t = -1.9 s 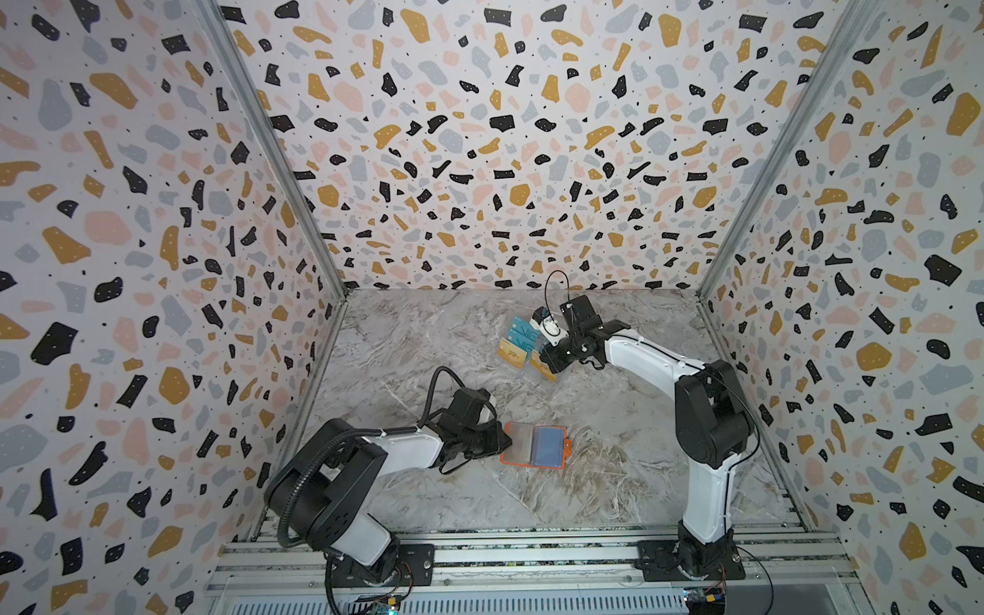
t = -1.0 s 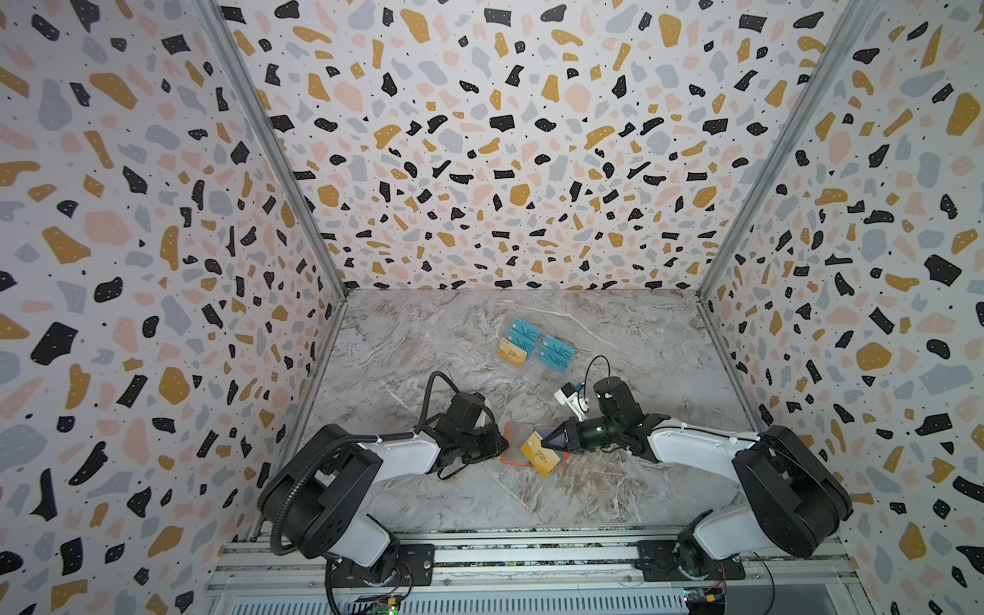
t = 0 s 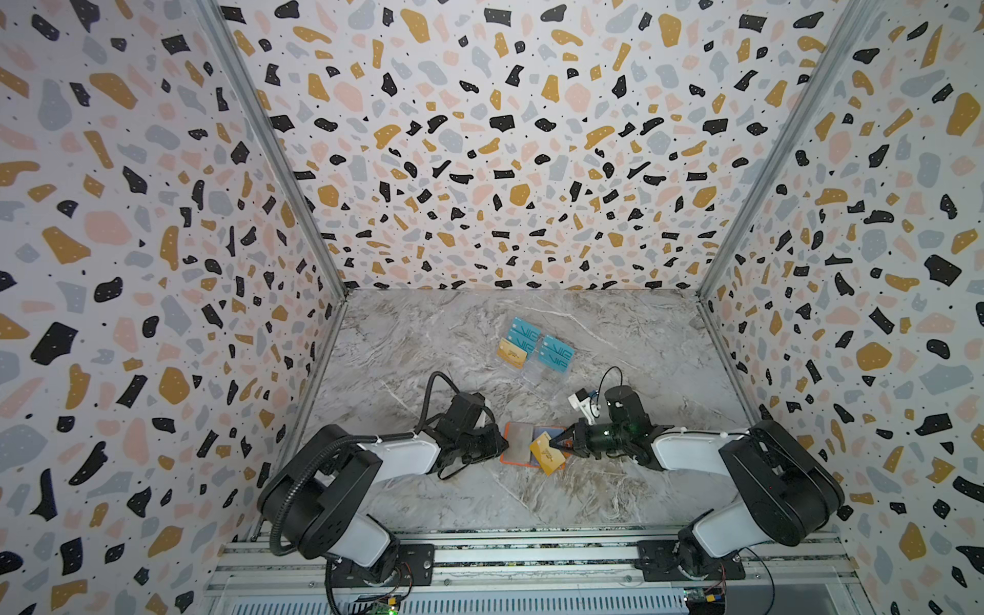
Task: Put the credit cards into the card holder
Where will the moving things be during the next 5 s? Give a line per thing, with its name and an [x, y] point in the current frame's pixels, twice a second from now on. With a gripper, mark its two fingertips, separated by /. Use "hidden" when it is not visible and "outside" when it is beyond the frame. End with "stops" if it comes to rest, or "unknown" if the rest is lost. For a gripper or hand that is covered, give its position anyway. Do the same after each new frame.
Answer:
yellow credit card: [547, 452] [547, 452] [547, 452] [545, 451] [541, 449] [537, 446] [534, 446] [535, 446] [535, 444] stops

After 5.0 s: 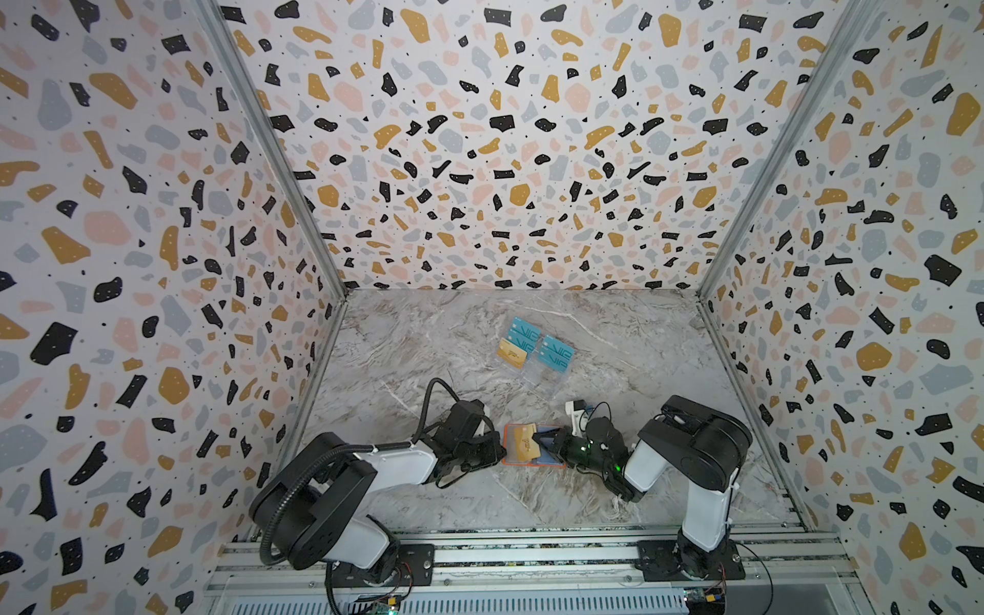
robot's right gripper: [533, 437]/[534, 437] [518, 430]/[530, 435] [521, 435]/[538, 435] [522, 439]/[538, 437] [527, 433]/[545, 430] [530, 436]/[546, 434] [530, 443]/[546, 440] [528, 443]/[545, 440] [531, 445]/[547, 442] [525, 451]/[541, 447] [520, 453]/[537, 449]

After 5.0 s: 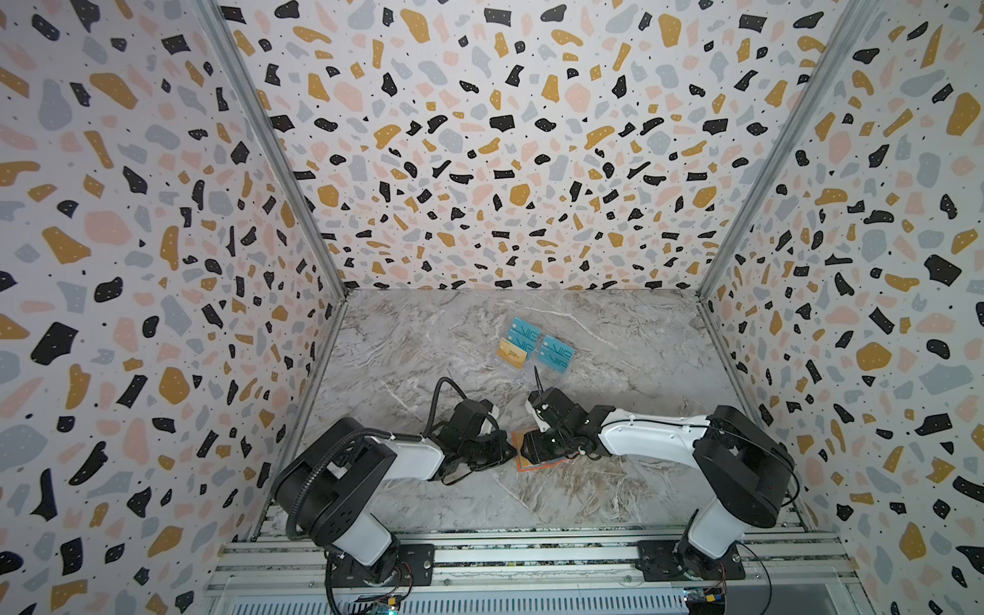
robot's left gripper: [516, 454]/[516, 454] [515, 454]/[515, 454] [518, 447]/[518, 447] [536, 432]/[537, 431] [546, 437]/[552, 435] [549, 435]/[555, 433] [552, 439]/[557, 436] [554, 441]/[560, 438] [558, 440]/[558, 440] stops
robot's right gripper: [520, 453]/[537, 449] [522, 449]/[540, 445] [540, 438]/[552, 435] [559, 433]/[565, 432] [562, 437]/[568, 436] [562, 436]/[568, 435] [561, 436]/[567, 435] [561, 436]/[567, 435] [563, 426]/[569, 425] [569, 427]/[574, 427] [567, 434]/[571, 434]

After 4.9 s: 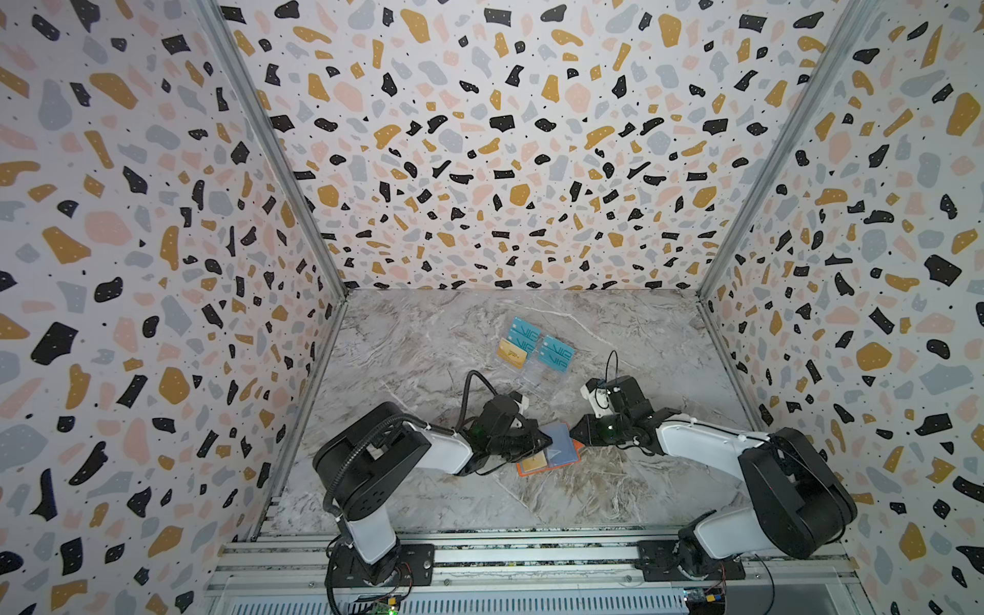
robot's left gripper: [551, 441]/[551, 441] [549, 442]/[552, 441] [536, 446]/[553, 437] [522, 434]/[532, 430] [511, 448]/[522, 443] [510, 447]/[517, 445] [518, 440]/[526, 438] stops
robot's right gripper: [569, 433]/[574, 433] [560, 439]/[564, 439] [557, 441]/[560, 441] [540, 449]/[543, 448] [536, 456]/[540, 455] [529, 456]/[533, 456] [526, 455]/[531, 455] [525, 427]/[529, 427] [508, 353]/[515, 350] [508, 350]/[518, 345] [505, 340]/[515, 335]

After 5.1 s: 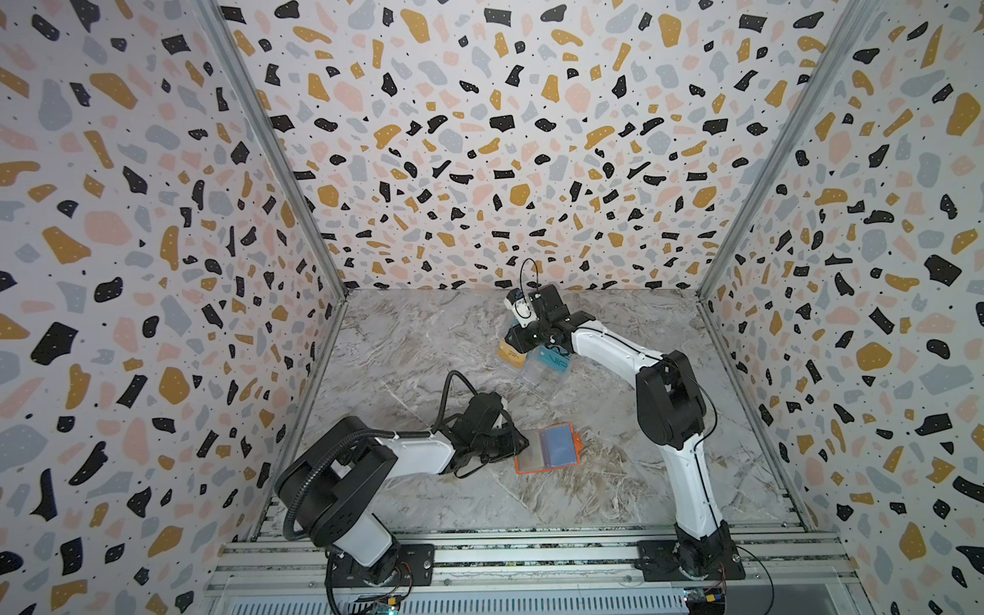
yellow credit card: [512, 352] [512, 352] [512, 352] [512, 351] [514, 343] [541, 365] [555, 441] [558, 450] stops
robot's right gripper: [505, 339]/[514, 334] [506, 350]/[514, 345] [507, 349]/[508, 348] [507, 349]/[507, 349] [508, 333]/[508, 332] [544, 363]/[544, 363] [558, 437]/[558, 437] stops

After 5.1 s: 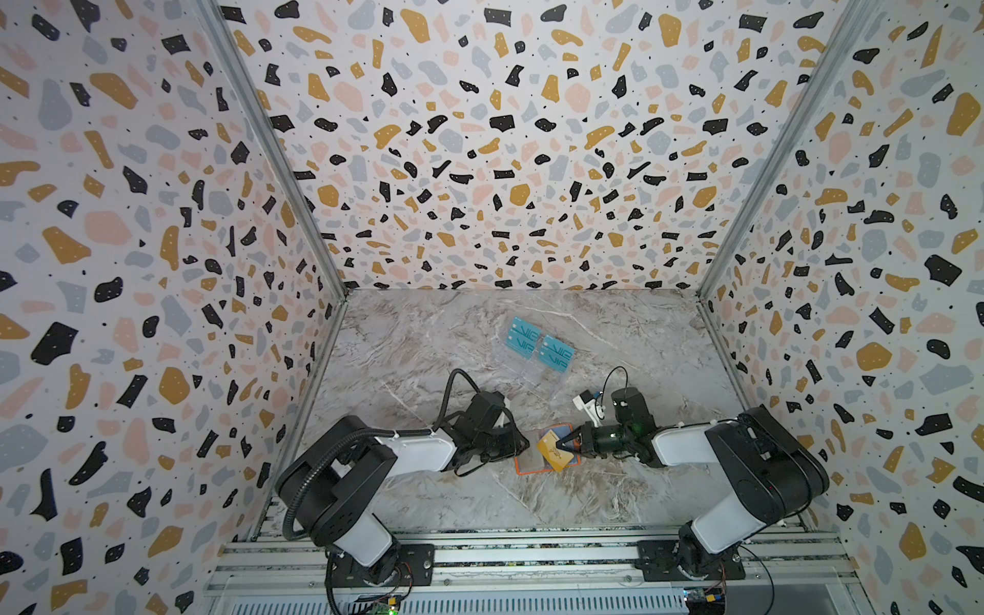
yellow credit card: [555, 452] [551, 449] [547, 446] [545, 445] [540, 446] [538, 447] [536, 449] [532, 451] [527, 455] stops
robot's right gripper: [557, 444]/[558, 445] [552, 445]/[552, 445] [553, 439]/[553, 439] [550, 438]/[550, 438] [543, 441]/[544, 442] [541, 441]/[551, 442] [540, 444]/[551, 443] [533, 447]/[544, 446] [525, 453]/[537, 452] stops

